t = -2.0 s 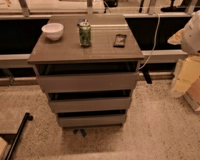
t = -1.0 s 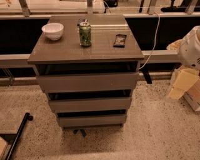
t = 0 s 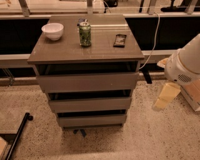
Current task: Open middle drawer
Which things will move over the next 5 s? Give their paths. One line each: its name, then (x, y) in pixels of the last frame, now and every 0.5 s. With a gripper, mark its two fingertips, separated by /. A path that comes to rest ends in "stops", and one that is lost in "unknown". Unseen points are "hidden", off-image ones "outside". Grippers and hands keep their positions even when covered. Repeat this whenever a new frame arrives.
robot gripper: (154, 109)/(157, 64) (138, 117)/(142, 77) (124, 121)/(132, 85) (119, 120)/(130, 88) (118, 121)/(130, 90) (115, 121)/(129, 94) (114, 121)/(129, 98) (112, 118)/(126, 96) (109, 115)/(123, 95) (108, 112)/(120, 94) (107, 110)/(120, 94)

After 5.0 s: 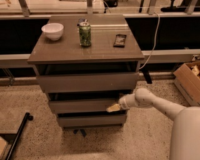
gray drawer: (89, 102) (89, 103) (89, 104) (89, 104) (89, 104) (89, 105) (89, 106) (89, 108) stops
robot gripper: (107, 110)/(120, 94) (111, 105)/(118, 96) (112, 104)/(117, 97) (110, 106)/(117, 97) (108, 113)/(119, 97) (107, 117)/(120, 98) (108, 118)/(120, 100) (111, 115)/(118, 104) (111, 116)/(118, 105) (110, 119)/(119, 105) (108, 123)/(120, 105)

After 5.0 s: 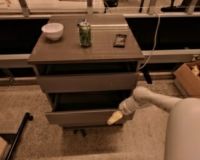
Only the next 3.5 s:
gray drawer: (90, 108) (90, 109) (90, 110) (90, 110) (90, 111) (90, 113) (90, 115) (90, 117)
robot gripper: (108, 123)/(120, 105) (109, 123)/(120, 106) (110, 124)/(120, 106) (110, 125)/(120, 107) (111, 125)/(119, 110) (112, 125)/(118, 114) (114, 128)/(118, 119) (115, 131)/(119, 120)

